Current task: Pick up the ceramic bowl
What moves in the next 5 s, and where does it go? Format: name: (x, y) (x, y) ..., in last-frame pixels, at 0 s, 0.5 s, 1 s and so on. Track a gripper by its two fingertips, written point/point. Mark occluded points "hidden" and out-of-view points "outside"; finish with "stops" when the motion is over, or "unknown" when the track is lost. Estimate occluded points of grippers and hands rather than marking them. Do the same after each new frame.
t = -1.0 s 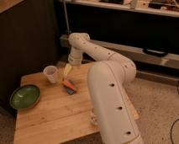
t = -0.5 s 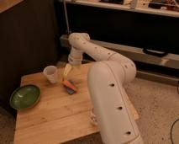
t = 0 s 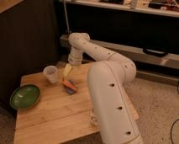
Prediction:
robot's right gripper: (65, 76)/(77, 69) (65, 76)/(77, 69) (65, 76)/(77, 68) (61, 77)/(72, 68) (43, 80)/(55, 69) (39, 82)/(51, 70) (35, 85)/(46, 75) (32, 88)/(42, 78) (25, 89)/(37, 80) (28, 88)/(41, 80) (27, 89)/(40, 81)

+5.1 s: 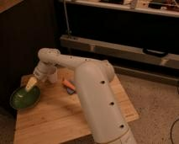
green ceramic bowl: (25, 97) (25, 97) (24, 98) (23, 99) (23, 99) (23, 99) (23, 99) (23, 99) (23, 100) (26, 101) (26, 97)
robot's right gripper: (27, 89)/(40, 81) (28, 91)/(41, 83) (31, 92)/(38, 87) (33, 92)/(37, 89) (30, 91)/(40, 85) (29, 91)/(38, 84) (30, 94)/(39, 88) (31, 96)/(39, 90) (35, 95)/(36, 94) (34, 92)/(35, 91) (36, 83)/(37, 83)

